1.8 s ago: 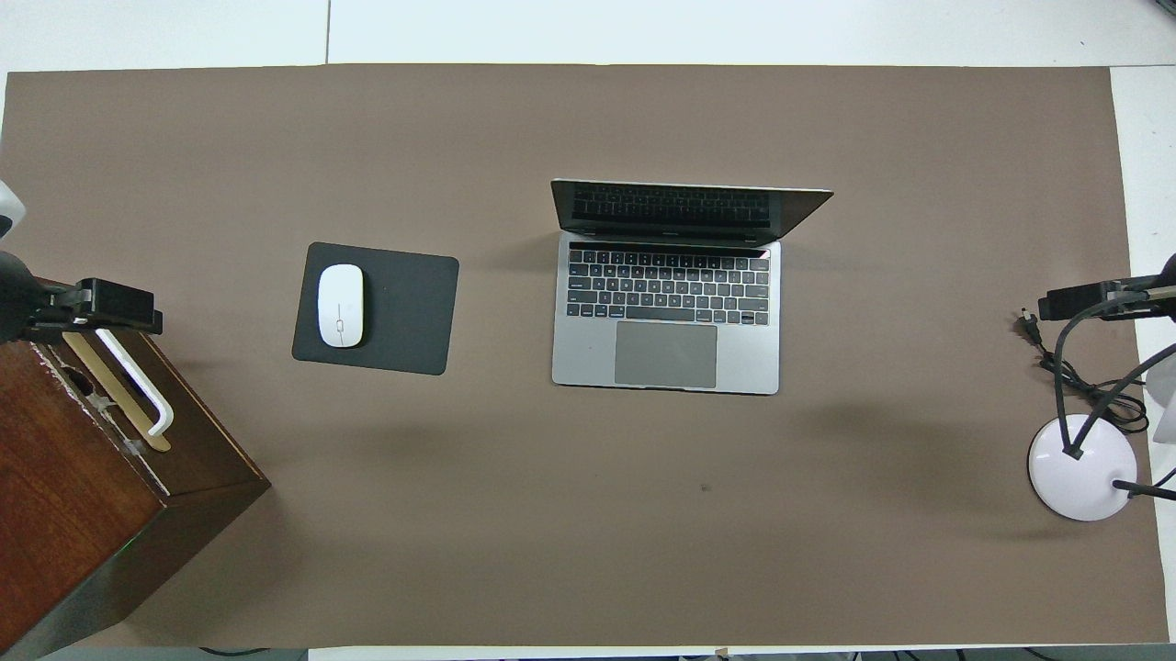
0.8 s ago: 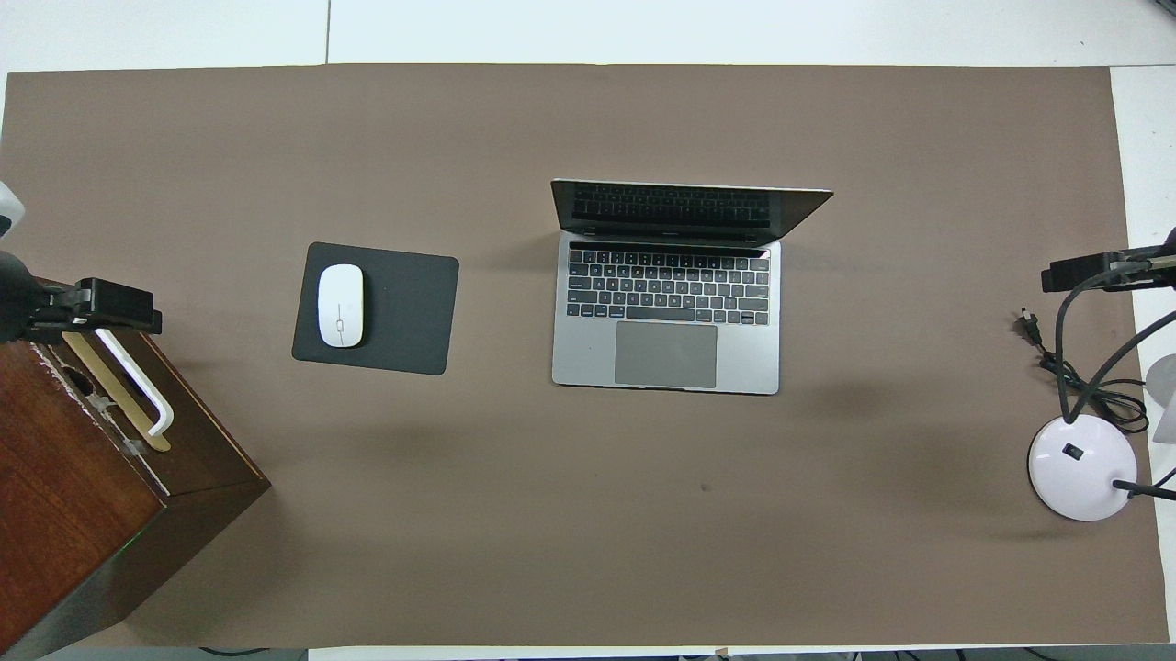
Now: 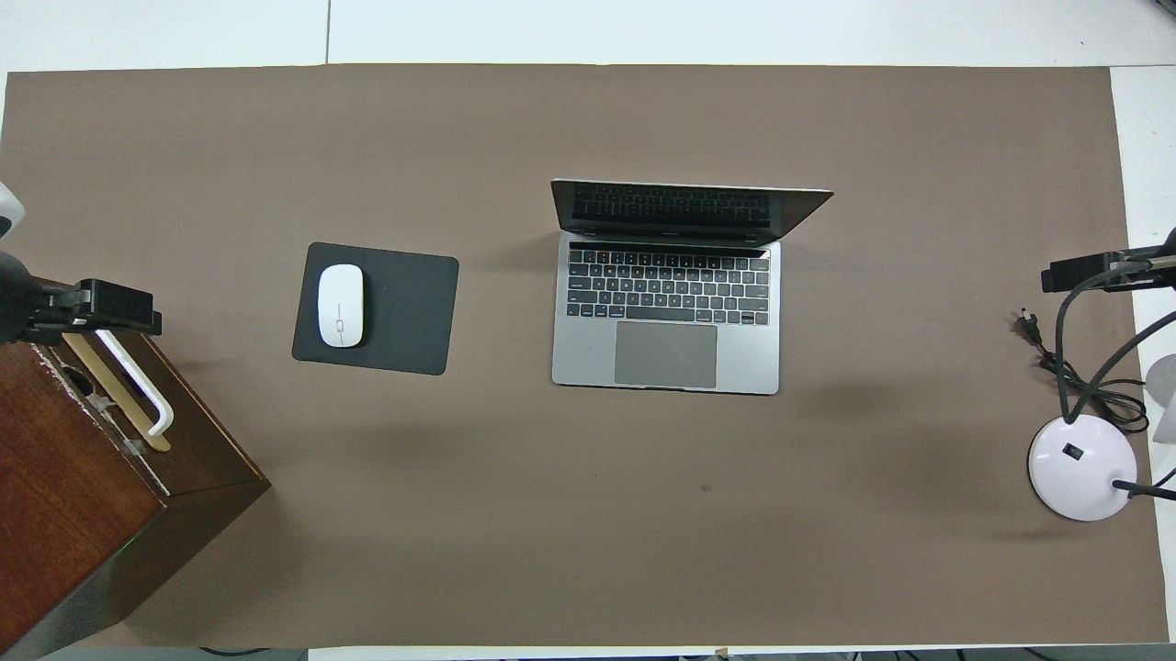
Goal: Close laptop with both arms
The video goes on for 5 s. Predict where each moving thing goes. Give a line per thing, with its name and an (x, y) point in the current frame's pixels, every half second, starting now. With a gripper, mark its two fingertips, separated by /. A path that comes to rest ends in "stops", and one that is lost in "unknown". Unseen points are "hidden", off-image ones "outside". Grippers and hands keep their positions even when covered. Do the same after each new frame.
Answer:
robot's left gripper: (149, 322)/(53, 332) (158, 322)/(63, 331) (181, 331)/(85, 336) (204, 334)/(139, 343) (180, 337)/(180, 337) (192, 307)/(191, 307) (253, 301)/(253, 301) (382, 351)/(382, 351) (468, 380)/(468, 380) (524, 386)/(524, 385) (541, 374)/(540, 374)
robot's right gripper: (1137, 274)/(1048, 280) (1102, 275)/(1067, 277) (1077, 260)/(1076, 260) (1028, 201)/(1027, 201) (940, 160)/(939, 160) (892, 161)/(892, 161) (841, 172)/(840, 172) (816, 193)/(815, 193) (780, 214)/(779, 214) (786, 213)/(785, 213) (811, 208)/(810, 208)

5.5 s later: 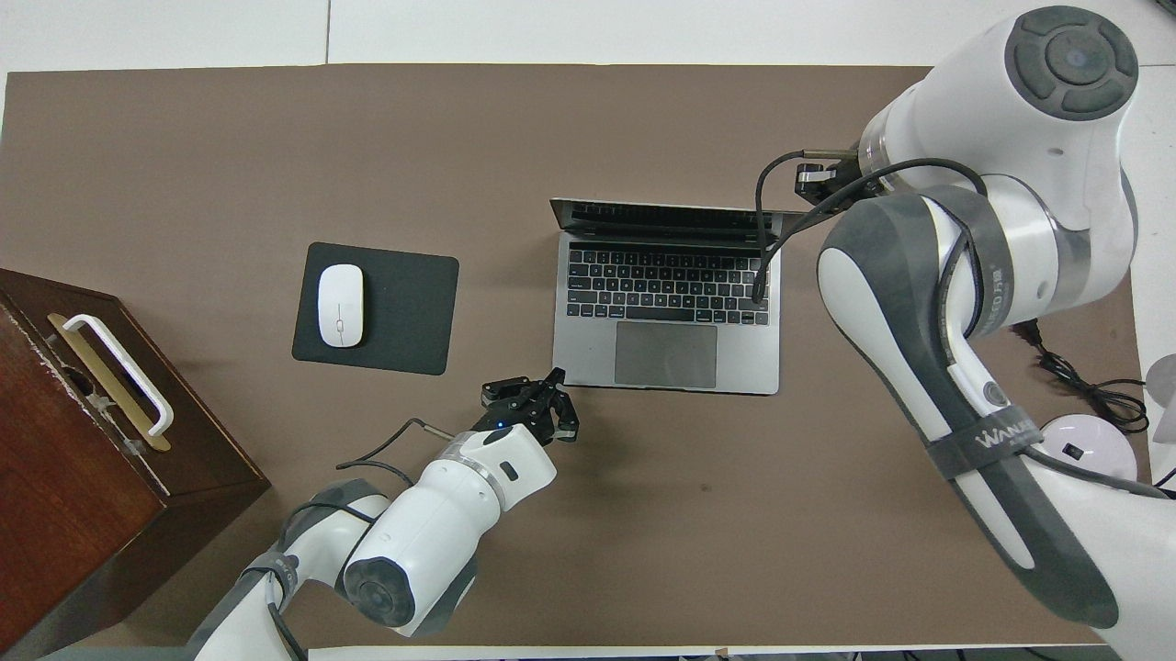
robot's right gripper: (828, 205)/(828, 204) (865, 190)/(865, 190) (743, 175)/(742, 175) (700, 163)/(699, 164) (722, 115)/(722, 116) (717, 110)/(716, 110) (719, 133)/(718, 133) (716, 174)/(715, 174) (714, 183)/(714, 183) (712, 185)/(711, 185) (696, 234)/(695, 234)

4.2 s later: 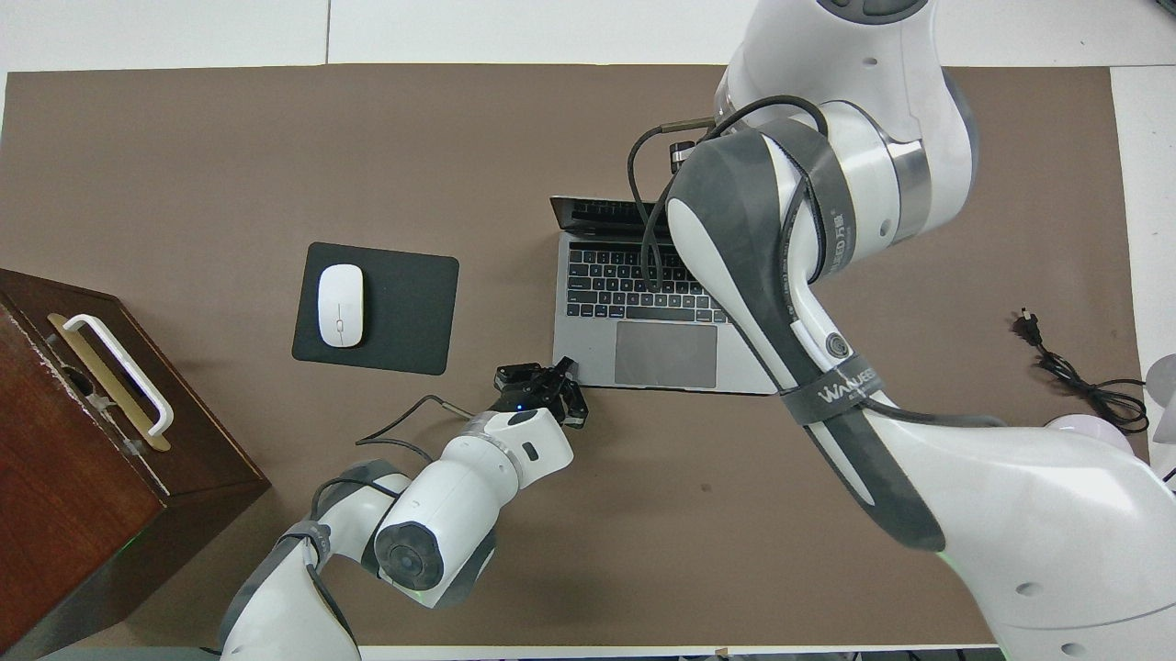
robot's left gripper: (568, 359)/(567, 359) (568, 360)/(567, 359) (568, 360)/(568, 360) (568, 360)/(568, 360) (568, 360)/(568, 360) (568, 360)/(568, 360) (568, 360)/(568, 360) (568, 360)/(568, 360) (570, 369)/(569, 369) (566, 386)/(565, 386) (537, 428)/(536, 428)
robot's right gripper: (717, 183)/(716, 183) (704, 193)/(703, 194) (723, 261)/(722, 261) (707, 283)/(706, 283) (698, 291)/(697, 291) (698, 291)/(697, 291) (791, 245)/(790, 245) (943, 172)/(943, 173) (995, 142)/(994, 142) stops

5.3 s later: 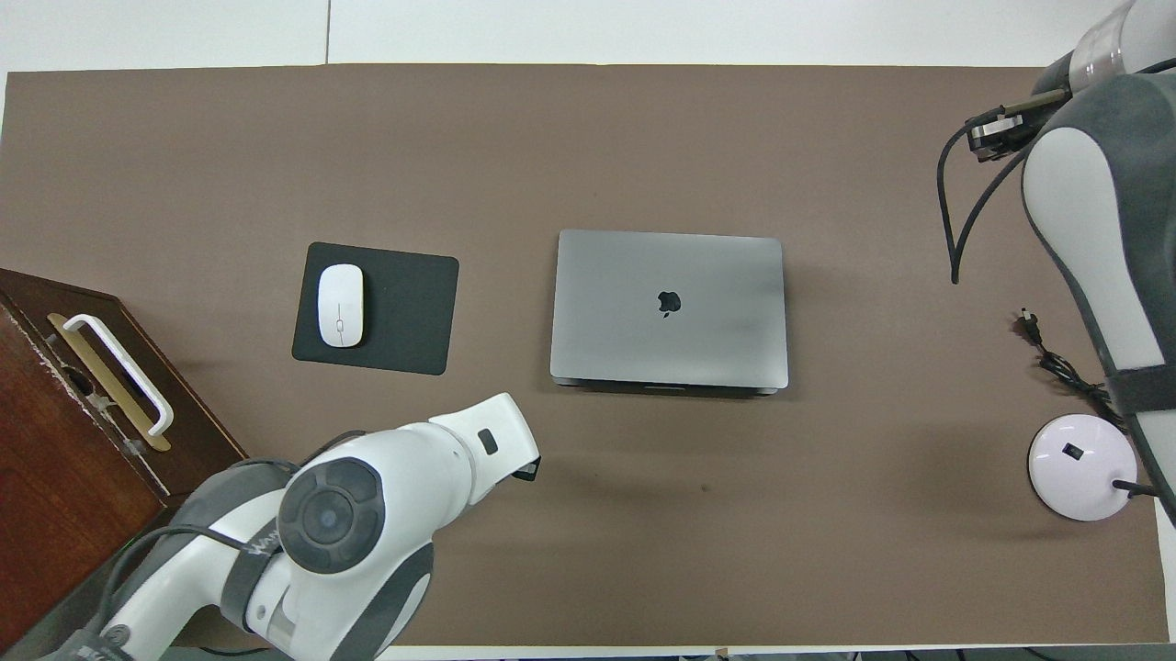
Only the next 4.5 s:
robot's left gripper: (506, 434)/(505, 434) (411, 404)/(411, 404) (322, 369)/(272, 372) (241, 326)/(153, 340) (178, 290)/(84, 306) (174, 299)/(81, 305) (137, 290)/(36, 297) (142, 288)/(43, 295) (149, 289)/(51, 297) (152, 290)/(56, 298)
robot's right gripper: (990, 149)/(984, 150) (1121, 185)/(1028, 194) outside/(1120, 298) outside/(1116, 321) outside/(1095, 314) outside/(1098, 300) outside/(1104, 296) outside/(1095, 283) outside/(1101, 293) outside/(1081, 299)

